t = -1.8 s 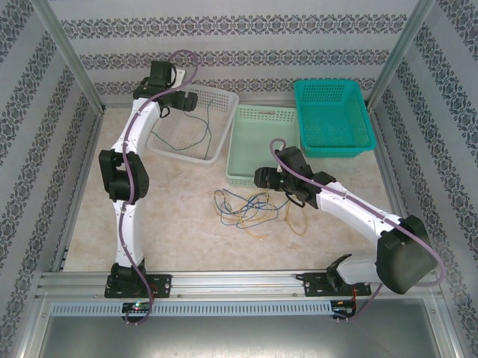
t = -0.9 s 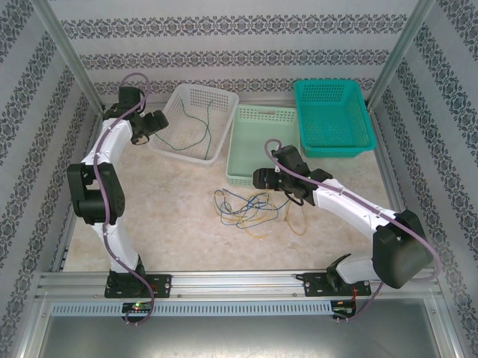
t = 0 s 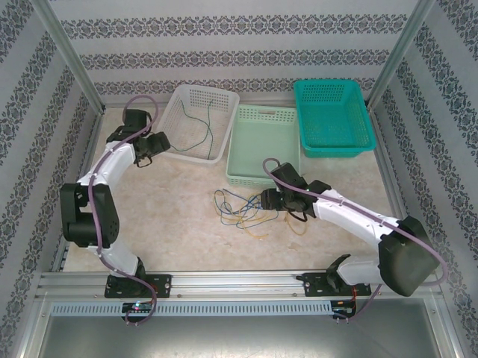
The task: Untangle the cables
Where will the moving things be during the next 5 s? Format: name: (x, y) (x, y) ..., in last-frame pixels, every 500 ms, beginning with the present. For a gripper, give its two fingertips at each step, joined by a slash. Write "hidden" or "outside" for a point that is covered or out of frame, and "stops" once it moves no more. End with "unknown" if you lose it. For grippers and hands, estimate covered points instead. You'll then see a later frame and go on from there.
yellow cable: (243, 214) (243, 214) (242, 210) (245, 199) (254, 187) (258, 181) (258, 182) (261, 182) (263, 182) (266, 182) (268, 174)
yellow cable: (251, 219) (251, 219) (248, 217) (243, 212) (245, 209) (244, 218) stops
robot's left gripper: (144, 154)/(164, 145) (147, 154)/(169, 147) (155, 152)/(178, 148) (194, 148)/(214, 153) (212, 156)/(227, 162) (213, 153)/(227, 157) (221, 151)/(231, 165) (238, 174)/(244, 190) (239, 182)/(244, 197) (243, 188)/(245, 192) (240, 173)/(240, 173)
robot's right gripper: (266, 200)/(280, 200) (265, 206)/(272, 205) (266, 199)/(266, 199) (271, 192)/(271, 192) (287, 179)/(288, 179) (290, 175)/(291, 175) (291, 173)/(291, 173) (289, 170)/(289, 170) (291, 169)/(291, 169) (291, 168)/(292, 168) (298, 170)/(299, 170)

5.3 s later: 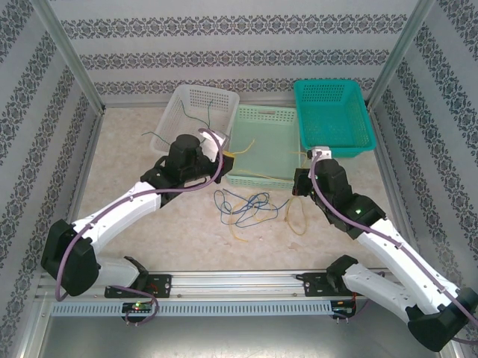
yellow cable: (265, 169) (267, 164) (265, 168) (264, 172) (263, 174) (265, 174) (267, 173) (266, 170) (273, 169) (276, 168) (289, 156)
robot's left gripper: (234, 157)/(235, 158) (226, 143)/(227, 143) (207, 143)/(222, 142) (209, 125)/(234, 140) (226, 152)/(239, 173) (239, 162)/(248, 181) (242, 170)/(250, 182) (242, 164)/(242, 165) (224, 145)/(224, 145) (220, 140)/(220, 140) (213, 143)/(222, 142)
robot's right gripper: (299, 170)/(299, 170) (304, 175)/(304, 175) (300, 170)/(300, 170) (288, 162)/(288, 162) (290, 162)/(291, 162) (289, 162)/(289, 162) (288, 160)/(288, 160) (296, 160)/(296, 160) (315, 168)/(315, 168) (311, 165)/(311, 166) (318, 150)/(318, 150)

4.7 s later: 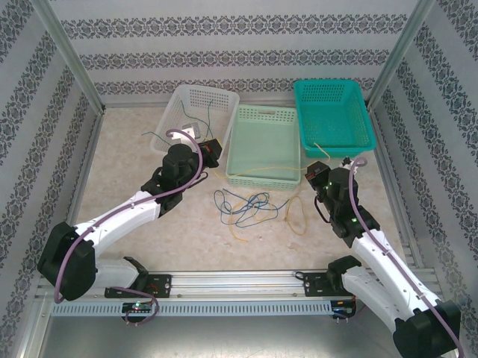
yellow cable: (277, 167) (296, 148) (316, 129) (321, 126) (322, 127) stops
yellow cable: (297, 212) (297, 212) (297, 212) (297, 212) (297, 212) (297, 212) (297, 212) (293, 201) (287, 184) (280, 167) (277, 155)
robot's left gripper: (217, 140)/(218, 140) (204, 143)/(227, 142) (198, 141)/(223, 142) (198, 144)/(224, 145) (197, 148)/(223, 149) (199, 152)/(225, 154) (202, 154)/(228, 158) (205, 157)/(230, 160) (205, 156)/(230, 159) (229, 155)/(250, 163) (258, 158)/(272, 168)
robot's right gripper: (313, 164)/(313, 164) (331, 141)/(331, 141) (357, 146)/(357, 146) (358, 133)/(358, 133) (346, 123)/(352, 139) (333, 114)/(343, 130) (302, 205)/(316, 212) (305, 225)/(314, 229) (316, 210)/(316, 210) (303, 189)/(303, 189) (290, 178)/(290, 178)

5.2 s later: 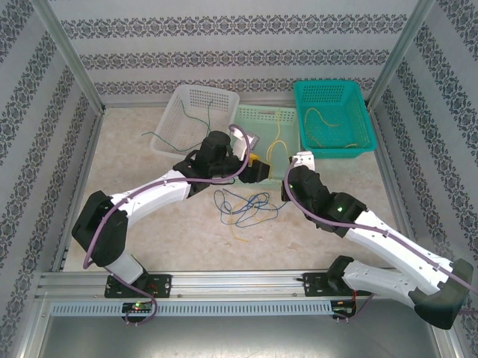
yellow cable: (277, 152) (305, 155) (311, 158) (305, 155) (297, 151) (297, 150) (297, 150) (299, 151) (300, 152) (298, 152) (297, 154)
robot's left gripper: (260, 160)/(271, 168) (262, 158)/(268, 161) (259, 155)/(266, 158) (258, 156)/(269, 161) (277, 172)/(288, 179) (278, 167)/(287, 172) (278, 165)/(278, 166) (276, 166)/(287, 173) (280, 171)/(291, 178) (286, 169)/(289, 171) (287, 171)/(287, 171)
robot's right gripper: (291, 175)/(291, 175) (309, 179)/(310, 179) (312, 183)/(312, 183) (305, 180)/(305, 180) (300, 173)/(300, 173) (295, 168)/(296, 168) (297, 177)/(297, 178) (301, 180)/(301, 180) (296, 172)/(296, 172) (292, 173)/(293, 173) (299, 174)/(302, 177)

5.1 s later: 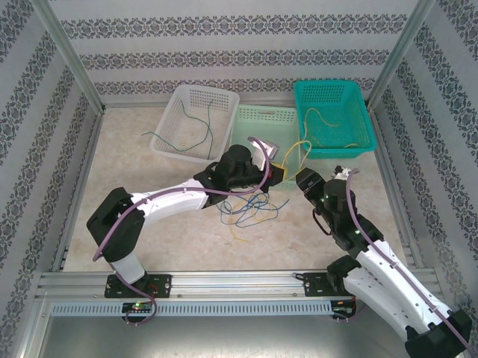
yellow cable: (297, 154) (297, 165) (296, 172) (295, 175) (294, 176) (293, 177) (294, 174) (293, 166) (297, 160) (315, 153) (332, 117)
robot's left gripper: (286, 171)/(286, 171) (284, 182)/(284, 182) (281, 181)/(281, 181) (278, 188)/(278, 188) (275, 190)/(275, 190) (274, 188)/(274, 188) (275, 189)/(275, 189) (268, 172)/(269, 172) (262, 153)/(262, 153) (251, 131)/(272, 137) (230, 137)/(256, 145)
robot's right gripper: (301, 171)/(309, 180) (307, 159)/(318, 167) (307, 174)/(322, 175) (304, 184)/(320, 178) (306, 182)/(322, 176) (297, 183)/(312, 180) (294, 178)/(305, 177) (304, 170)/(304, 170) (302, 173)/(302, 174) (324, 170)/(324, 171) (352, 127)/(352, 128)

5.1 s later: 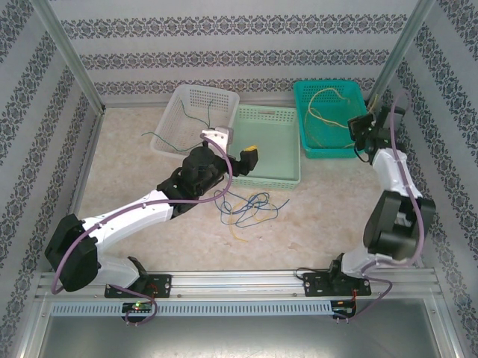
yellow cable: (335, 110) (326, 124) (327, 131) stops
yellow cable: (244, 218) (244, 218) (244, 218) (244, 218) (244, 218) (244, 218) (245, 217) (264, 201) (278, 182) (280, 169) (308, 139)
blue cable: (248, 208) (248, 208) (248, 208) (248, 208) (248, 208) (248, 208) (246, 207) (253, 209) (258, 211) stops
robot's left gripper: (228, 139)/(254, 147) (213, 147)/(240, 154) (205, 165)/(231, 171) (204, 180)/(228, 185) (204, 179)/(229, 184) (204, 177)/(229, 183) (204, 178)/(229, 183) (207, 178)/(232, 184) (227, 169)/(249, 180) (238, 163)/(259, 175) (240, 160)/(261, 169)
robot's right gripper: (350, 124)/(350, 124) (337, 131)/(340, 136) (335, 117)/(345, 135) (305, 149)/(316, 160) (274, 212)/(284, 217) (266, 215)/(275, 218) (268, 213)/(268, 213) (286, 192)/(286, 192) (289, 169)/(289, 169) (297, 164)/(297, 164) (329, 140)/(329, 140)

